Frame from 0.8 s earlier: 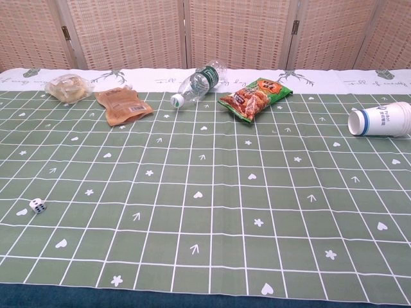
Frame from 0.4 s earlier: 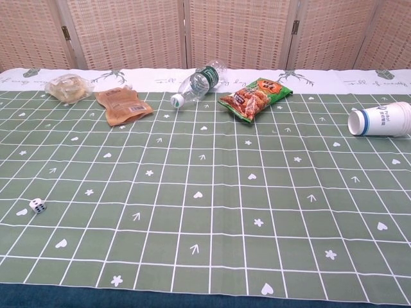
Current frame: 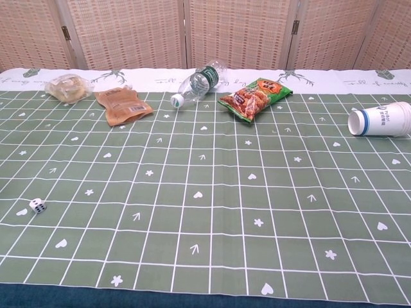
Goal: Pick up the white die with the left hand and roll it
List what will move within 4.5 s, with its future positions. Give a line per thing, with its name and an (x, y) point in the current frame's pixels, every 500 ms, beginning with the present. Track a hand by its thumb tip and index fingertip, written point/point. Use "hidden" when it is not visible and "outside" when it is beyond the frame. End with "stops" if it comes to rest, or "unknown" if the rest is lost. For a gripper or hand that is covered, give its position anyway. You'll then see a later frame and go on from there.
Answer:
white die: (38, 206) (38, 206) (38, 206) (38, 206) (39, 203) (49, 187) (67, 167) (101, 151) (79, 148) (66, 146)
left robot hand: outside (4, 194)/(38, 157) (24, 208)/(53, 178) (32, 211)/(53, 191) (34, 208)/(47, 197) (45, 192)/(54, 181) (56, 160)/(64, 136) (60, 99)/(74, 22) outside outside

